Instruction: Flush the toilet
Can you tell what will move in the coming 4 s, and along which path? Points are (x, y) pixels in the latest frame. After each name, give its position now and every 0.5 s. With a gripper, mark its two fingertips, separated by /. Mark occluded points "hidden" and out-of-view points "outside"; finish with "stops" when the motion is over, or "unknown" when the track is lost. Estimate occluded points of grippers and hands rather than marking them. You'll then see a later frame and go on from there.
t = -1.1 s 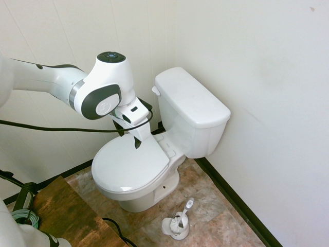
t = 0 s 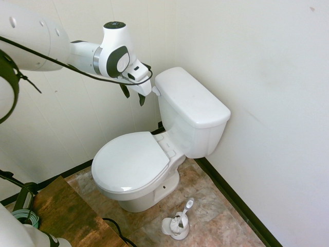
robot gripper: (128, 98)/(141, 106) (133, 89)/(146, 97) (139, 87)/(152, 94) (145, 86)/(156, 92) (149, 85)/(156, 89) (152, 85)/(155, 87) (154, 88)/(155, 88) (153, 90)/(154, 91) (153, 92)/(154, 92)

